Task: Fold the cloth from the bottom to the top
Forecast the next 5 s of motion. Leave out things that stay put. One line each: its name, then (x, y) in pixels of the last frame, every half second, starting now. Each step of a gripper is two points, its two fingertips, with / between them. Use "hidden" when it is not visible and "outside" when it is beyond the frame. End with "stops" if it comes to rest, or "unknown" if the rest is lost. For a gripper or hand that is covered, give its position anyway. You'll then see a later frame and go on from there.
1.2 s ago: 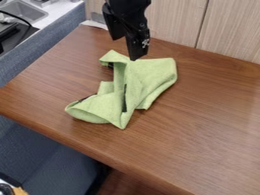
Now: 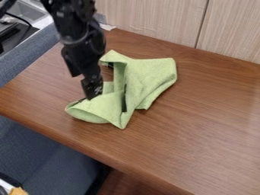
green cloth: (126, 87) (127, 87) (127, 87) (127, 86) (126, 85) (127, 76) (141, 66) (155, 63) (151, 75) (147, 81) (145, 81)
black robot gripper: (76, 75)/(94, 98) (77, 89)/(90, 105) (77, 103)/(85, 112) (77, 113)/(82, 116) (75, 108)/(80, 112) (94, 63)/(100, 65) (126, 34)/(131, 34) (156, 20)/(162, 20) (162, 42)/(168, 43) (164, 59)/(171, 62) (157, 56)/(165, 60)

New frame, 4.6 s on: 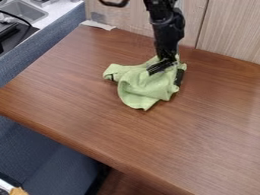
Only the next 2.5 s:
black robot gripper: (165, 63)/(171, 65) (156, 55)/(163, 58) (153, 45)/(163, 54) (159, 31)/(173, 47) (158, 8)/(172, 22) (157, 0)/(171, 13)

